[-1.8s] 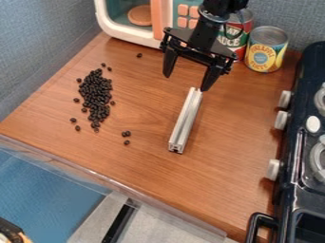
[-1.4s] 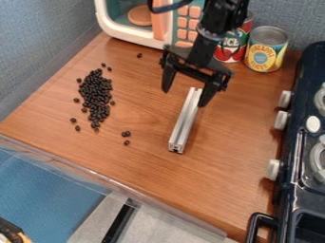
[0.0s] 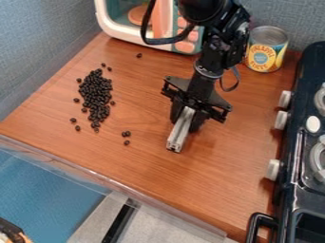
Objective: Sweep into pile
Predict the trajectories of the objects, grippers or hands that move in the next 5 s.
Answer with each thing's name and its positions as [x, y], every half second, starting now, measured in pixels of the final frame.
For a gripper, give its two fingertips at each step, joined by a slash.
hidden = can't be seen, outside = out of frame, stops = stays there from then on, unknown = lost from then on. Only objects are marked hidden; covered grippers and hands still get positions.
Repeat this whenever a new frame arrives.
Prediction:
silver aluminum bar: [185, 119] [177, 126] [168, 134] [146, 129] [110, 117] [103, 110] [92, 101] [85, 97] [97, 111] [116, 126] [145, 125]
black beans: [96, 96] [96, 96] [96, 96] [96, 96] [94, 95] [92, 91] [83, 89] [78, 89] stops
black robot gripper: [174, 123]/[192, 131] [166, 127]/[184, 137] [157, 135]/[173, 146] [136, 130]/[151, 141] [98, 119]/[111, 129] [92, 112]/[105, 121] [81, 103]/[95, 112] [75, 98]/[88, 107] [86, 113]/[101, 123] [103, 128]/[120, 139] [134, 128]/[151, 136]

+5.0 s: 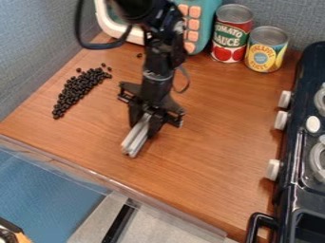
silver aluminum bar: [145, 125] [153, 109] [157, 91] [155, 83] [154, 75] [150, 70] [146, 66] [140, 66] [125, 70] [116, 73] [103, 80]
black robot gripper: [134, 128]/[151, 136] [142, 115]/[161, 120] [146, 100]/[166, 101] [145, 92]/[165, 93] [145, 84]/[164, 84] [141, 79]/[159, 78] [138, 76]/[156, 75] [133, 77]/[151, 74] [119, 81]/[137, 76] [108, 85]/[127, 79] [95, 92]/[114, 86]

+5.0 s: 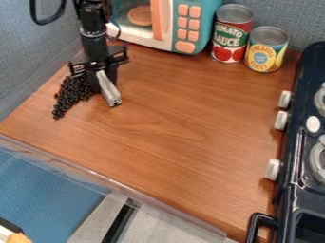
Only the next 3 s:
silver aluminum bar: [103, 80] [101, 80] [109, 75] [117, 70] [147, 88] [174, 108] [165, 109]
black robot gripper: [95, 92]/[114, 86] [94, 93]/[113, 87] [101, 86]/[120, 82] [108, 80]/[128, 78] [137, 95]/[155, 98] [162, 111]/[180, 120] [151, 112]/[172, 121]

